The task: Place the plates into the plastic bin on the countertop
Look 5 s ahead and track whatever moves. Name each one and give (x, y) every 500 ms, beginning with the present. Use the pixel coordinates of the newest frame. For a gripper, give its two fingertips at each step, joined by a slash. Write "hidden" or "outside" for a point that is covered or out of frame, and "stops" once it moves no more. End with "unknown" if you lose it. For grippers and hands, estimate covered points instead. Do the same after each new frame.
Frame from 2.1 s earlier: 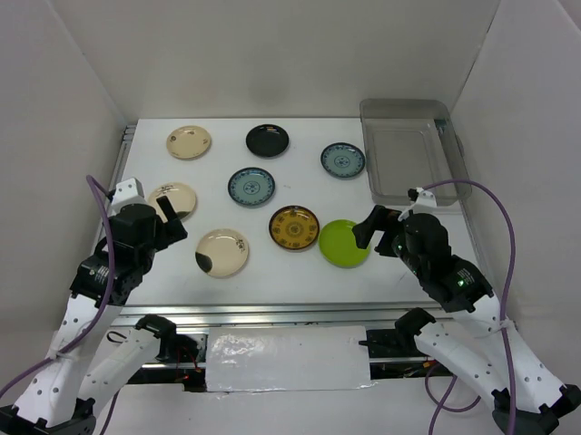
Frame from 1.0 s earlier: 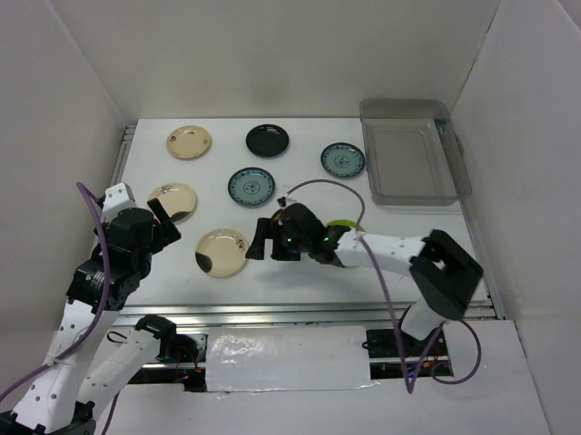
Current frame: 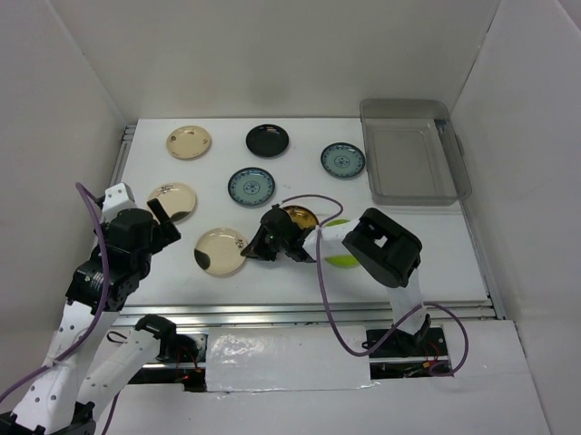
cream plate with dark patch: (221, 251) (282, 145) (393, 144) (401, 163) (401, 169) stops
cream plate with dark patch: (172, 202) (172, 202) (172, 202) (172, 202) (172, 202) (172, 202) (177, 198) (227, 197) (261, 228) (284, 216) (402, 143)
robot's left gripper: (137, 237)/(170, 222) (127, 239)/(159, 221) (135, 236)/(167, 221) (154, 235)/(186, 222) (157, 248)/(174, 222) (160, 233)/(165, 207) (162, 218)/(162, 218) (206, 209)/(206, 209) (236, 230)/(236, 230) (218, 217)/(239, 204) (203, 227)/(227, 213)
robot's right gripper: (243, 253)/(243, 253) (294, 169)/(294, 169) (406, 157)/(406, 157) (413, 159)/(415, 177) (374, 135)/(387, 160) (296, 238)/(303, 242) (305, 243)/(310, 241) (268, 192)/(291, 194) (274, 217)/(287, 219) (292, 217)/(292, 217) (421, 155)/(421, 155)

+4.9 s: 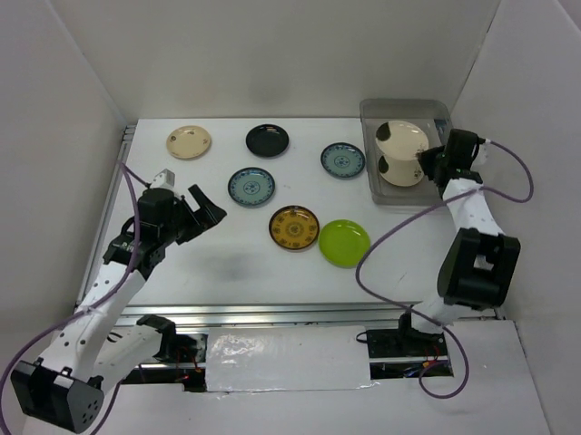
cream plate with dark patch: (402, 140) (404, 163) (403, 168) (402, 168) (402, 168) (402, 168) (402, 168) (402, 168) (402, 168) (402, 168) hidden
blue patterned plate: (251, 186) (251, 186) (251, 186) (251, 186) (255, 192) (263, 211) (300, 212) (391, 155) (410, 157) (402, 167) (402, 167)
robot's left gripper: (201, 226)/(225, 212) (215, 225)/(241, 215) (216, 223)/(241, 212) (227, 199)/(240, 183) (232, 194)/(232, 194) (248, 216)/(248, 216) (240, 229)/(252, 224) (225, 235)/(247, 227) (243, 245)/(267, 241) (246, 244)/(270, 239) (262, 233)/(279, 228)
robot's right gripper: (418, 157)/(418, 157) (424, 169)/(425, 172) (421, 156)/(432, 183) (331, 208)/(347, 213) (335, 220)/(351, 221) (287, 204)/(308, 208) (293, 219)/(293, 219) (410, 163)/(410, 163) (430, 167)/(430, 167) (418, 157)/(432, 181) (363, 179)/(383, 195)

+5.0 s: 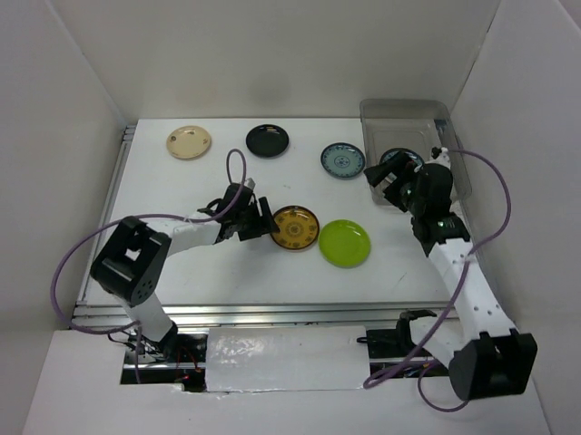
yellow patterned plate: (294, 227) (296, 225) (270, 225) (271, 227) (281, 216) (381, 156) (410, 155) (404, 165) stops
lime green plate: (345, 243) (347, 244) (347, 244) (347, 244) (347, 244) (347, 244) (347, 244) (347, 244) (347, 244) (331, 249) (311, 233)
robot's left gripper: (260, 234)/(279, 229) (273, 225)/(273, 225) (247, 223)/(247, 223) (244, 225)/(244, 225) (234, 230)/(254, 223) (223, 229)/(246, 220) (262, 233)/(286, 229) (295, 232)/(319, 229) (318, 232)/(330, 230) (313, 239)/(313, 239) (283, 220)/(283, 220)
robot's right gripper: (368, 170)/(388, 188) (346, 210)/(365, 222) (305, 222)/(325, 225) (292, 228)/(296, 228) (297, 222)/(297, 222) (409, 167)/(409, 167) (425, 168)/(425, 168) (413, 158)/(427, 184) (372, 190)/(391, 207) (357, 220)/(376, 234) (331, 237)/(346, 242)

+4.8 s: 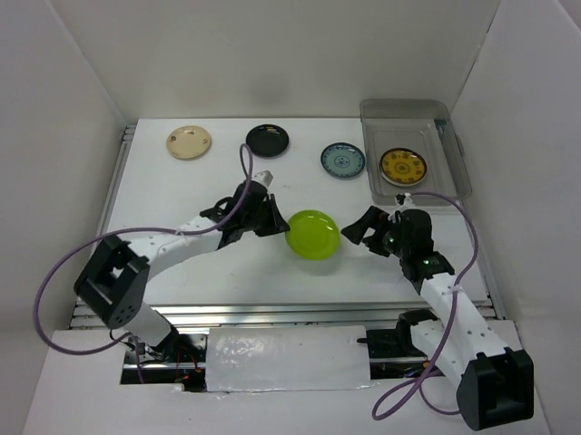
lime green plate: (312, 235) (310, 230) (321, 213) (390, 155) (404, 156) (404, 163) stops
black plate: (267, 140) (267, 140) (267, 140) (267, 140) (267, 140) (267, 140) (267, 140) (266, 139) (267, 155) (276, 204) (283, 242)
robot's left gripper: (288, 228)/(288, 228) (278, 225)/(278, 225) (252, 224)/(275, 216) (219, 219)/(244, 209) (222, 233)/(248, 228) (225, 227)/(247, 215) (241, 178)/(252, 158) (247, 154)/(250, 146) (250, 161)/(250, 161) (258, 222)/(258, 222) (259, 238)/(259, 238)
robot's right gripper: (343, 230)/(362, 239) (329, 238)/(329, 238) (339, 223)/(339, 223) (408, 166)/(408, 166) (415, 162)/(420, 179) (397, 153)/(410, 176) (313, 240)/(324, 248) (312, 245)/(322, 253) (314, 246)/(327, 254) (300, 211)/(322, 218) (302, 249)/(304, 250)

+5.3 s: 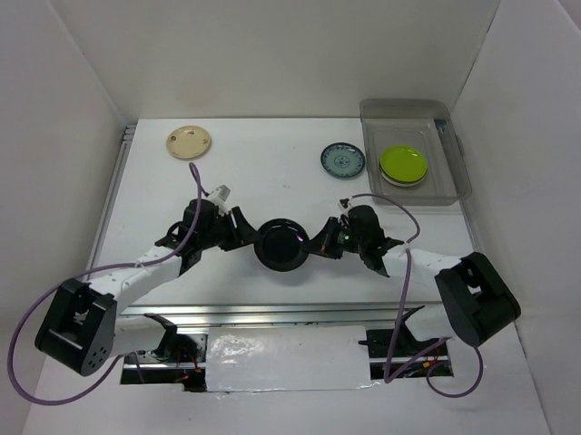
black plate: (281, 245) (386, 175) (404, 166) stops
blue patterned plate: (343, 160) (343, 160) (343, 160) (343, 160) (343, 160) (343, 157) (292, 184) (287, 222) (300, 225) (374, 154) (405, 164)
robot's left gripper: (250, 239)/(261, 235) (213, 247)/(235, 237) (228, 266)/(251, 259) (259, 236)/(280, 227) (319, 176)/(334, 164) (327, 168)/(327, 168) (273, 194)/(273, 194) (271, 228)/(271, 228) (247, 243)/(266, 232) (192, 234)/(216, 223) (196, 246)/(222, 239)
robot's right gripper: (304, 247)/(304, 247) (401, 186)/(401, 186) (420, 163)/(424, 177) (413, 145)/(424, 172) (368, 220)/(379, 231) (364, 239)/(377, 246) (362, 222)/(378, 234) (313, 224)/(330, 232) (312, 232)/(312, 232) (416, 156)/(416, 156) (416, 154)/(426, 178)

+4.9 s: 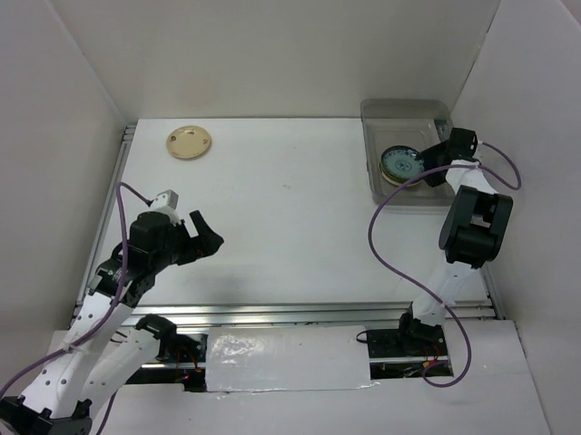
beige floral plate: (189, 142) (189, 142) (189, 142) (193, 134) (193, 160) (251, 199) (278, 227) (298, 227) (401, 164) (409, 162) (405, 160)
robot's left gripper: (195, 246)/(222, 238) (205, 246)/(228, 233) (182, 203)/(189, 179) (186, 155)/(187, 149) (180, 169)/(180, 169) (230, 210)/(230, 210) (254, 235)/(254, 235) (249, 247)/(266, 238) (210, 242)/(235, 235) (215, 255)/(240, 257) (211, 254)/(237, 255)
robot's right gripper: (418, 160)/(425, 177) (408, 132)/(423, 157) (314, 245)/(326, 249) (313, 256)/(324, 257) (318, 246)/(331, 246) (295, 205)/(317, 207) (300, 245)/(312, 246) (315, 234)/(315, 234) (411, 183)/(411, 183) (433, 169)/(433, 169) (418, 156)/(426, 183)

